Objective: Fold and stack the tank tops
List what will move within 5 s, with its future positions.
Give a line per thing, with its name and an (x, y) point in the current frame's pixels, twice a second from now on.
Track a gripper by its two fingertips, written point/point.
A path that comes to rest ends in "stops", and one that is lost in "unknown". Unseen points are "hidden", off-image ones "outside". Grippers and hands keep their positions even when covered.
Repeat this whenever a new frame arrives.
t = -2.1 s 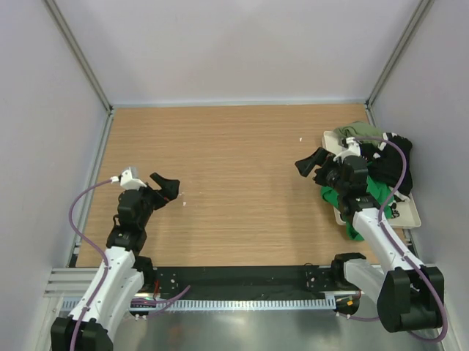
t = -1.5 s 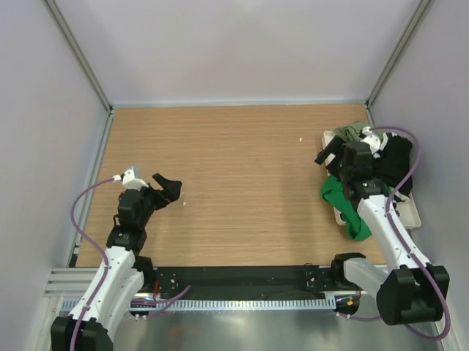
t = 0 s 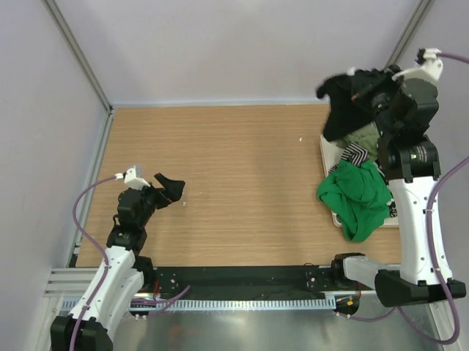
black tank top: (350, 102) (281, 150) (239, 179) (239, 179) (237, 178) (265, 151) (278, 145) (284, 147) (281, 146) (256, 144) (244, 182)
bright green tank top: (355, 199) (355, 199) (357, 197) (360, 193) (361, 191) (355, 197) stops
robot's left gripper: (165, 188)/(183, 181) (164, 187)/(182, 180) (164, 188)/(182, 181) (164, 188)/(183, 181) (166, 189)/(184, 182) (184, 191)/(203, 188) (205, 178)/(226, 177) (242, 164)/(263, 170) (271, 157)/(271, 157) (228, 110)/(229, 110) (222, 191)/(242, 201)
robot's right gripper: (357, 77)/(358, 78) (266, 100)/(279, 101) (264, 168)/(274, 169) (234, 198)/(248, 195) (242, 196)/(243, 196) (283, 115)/(283, 115) (296, 106)/(296, 106) (303, 107)/(303, 107) (309, 106)/(309, 106) (293, 94)/(293, 94) (318, 142)/(319, 142)

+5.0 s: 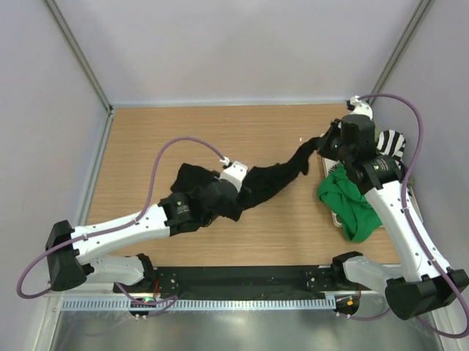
black tank top: (243, 182) (261, 179) (267, 178) (267, 178) (261, 167) (245, 137) (242, 153) (244, 155) stops
robot's left gripper: (222, 191)/(242, 201) (201, 173)/(225, 174) (201, 158)/(215, 156) (211, 164)/(216, 163) (207, 152)/(207, 152) (171, 90)/(171, 90) (158, 198)/(175, 186) (161, 185)/(179, 173) (168, 175)/(185, 165) (169, 171)/(186, 161) (171, 171)/(188, 161)
robot's right gripper: (318, 142)/(319, 142) (332, 161)/(332, 161) (328, 166)/(329, 166) (326, 166)/(326, 166) (325, 161)/(325, 161) (331, 89)/(331, 89) (320, 178)/(335, 186) (301, 176)/(311, 181) (280, 146)/(289, 149) (274, 150)/(276, 151) (283, 152)/(283, 152)

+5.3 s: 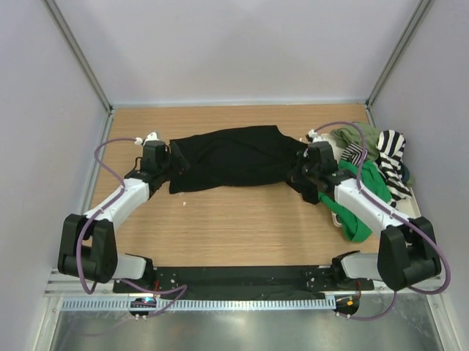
black tank top: (245, 158) (247, 165) (248, 167) (245, 168) (245, 169) (245, 169) (245, 169) (245, 167) (244, 164) (223, 144) (216, 148)
robot's left gripper: (173, 173)/(189, 163) (177, 170)/(194, 162) (183, 176)/(191, 173) (182, 191)/(182, 191) (170, 191)/(187, 184) (180, 181)/(192, 178) (187, 182)/(189, 182) (179, 168)/(179, 168) (170, 174)/(170, 174) (145, 107)/(145, 107) (70, 140)/(70, 140)
robot's right gripper: (288, 175)/(288, 175) (294, 202)/(295, 202) (295, 203)/(295, 203) (295, 203)/(295, 204) (298, 203)/(299, 203) (298, 204)/(299, 204) (298, 205)/(299, 205) (297, 201)/(298, 201) (298, 190)/(298, 190) (291, 104)/(292, 104) (324, 120)/(324, 120)

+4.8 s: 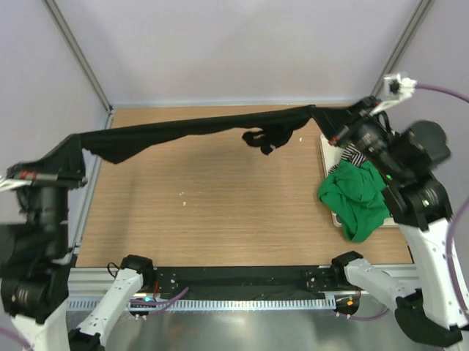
black tank top: (209, 130) (233, 191) (233, 186) (229, 171) stops
robot's left gripper: (78, 129)/(79, 129) (105, 122)/(105, 121) (161, 149)/(161, 149) (154, 122)/(165, 112) (151, 141)/(164, 129) (158, 190)/(172, 179) (159, 196)/(172, 185) (159, 205)/(169, 197) (157, 208)/(166, 200) (157, 211)/(166, 203) (163, 211)/(167, 207)
robot's right gripper: (311, 106)/(311, 106) (312, 101)/(312, 101) (283, 133)/(284, 133) (271, 106)/(283, 112) (291, 128)/(304, 134) (307, 156)/(319, 160) (313, 156)/(313, 156) (321, 124)/(329, 128) (318, 151)/(329, 156) (303, 176)/(313, 179) (305, 180)/(314, 184)

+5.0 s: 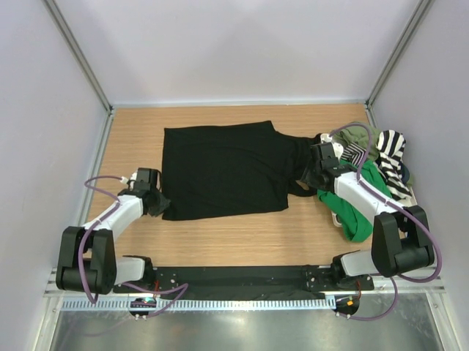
black tank top: (232, 170) (231, 171) (225, 173) (226, 175) (226, 176) (227, 177) (227, 177) (227, 177) (228, 178) stops
bright green tank top: (355, 199) (355, 199) (355, 199) (358, 198) (360, 197) (363, 197) stops
robot's left gripper: (164, 210)/(167, 208) (162, 206)/(162, 206) (150, 212)/(150, 211) (145, 211)/(145, 210) (146, 211)/(146, 211) (147, 214)/(149, 210) (145, 218)/(153, 207) (145, 218)/(153, 208) (148, 220)/(154, 212) (150, 224)/(155, 218) (152, 228)/(156, 222)
robot's right gripper: (305, 180)/(314, 184) (305, 180)/(314, 183) (299, 181)/(310, 185) (304, 187)/(313, 190) (323, 194)/(323, 194) (320, 191)/(329, 195) (285, 191)/(298, 194) (267, 214)/(279, 215) (276, 222)/(276, 222) stops

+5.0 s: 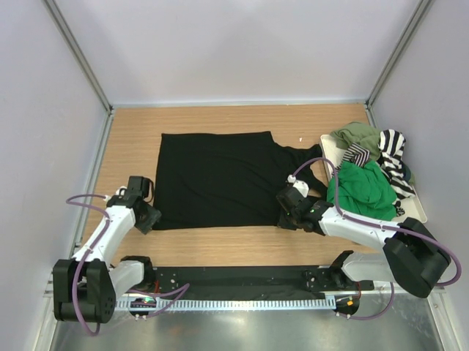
black tank top: (229, 181) (229, 181) (229, 180) (229, 180) (230, 181) (230, 180) (231, 178) (233, 173) (234, 168) stops
robot's left gripper: (151, 229)/(157, 222) (156, 226)/(156, 226) (154, 206)/(155, 206) (149, 227)/(163, 212) (153, 235)/(162, 224) (159, 223)/(160, 223) (157, 212)/(157, 211) (155, 192)/(155, 192) (157, 179)/(157, 178) (160, 174)/(160, 174) (160, 171)/(160, 171)
robot's right gripper: (279, 223)/(279, 223) (280, 223)/(280, 223) (277, 206)/(277, 206) (276, 212)/(276, 212) (278, 216)/(278, 216) (279, 218)/(280, 218) (278, 205)/(278, 205) (277, 185)/(277, 185) (277, 173)/(277, 173) (275, 167)/(275, 167) (277, 161)/(277, 161)

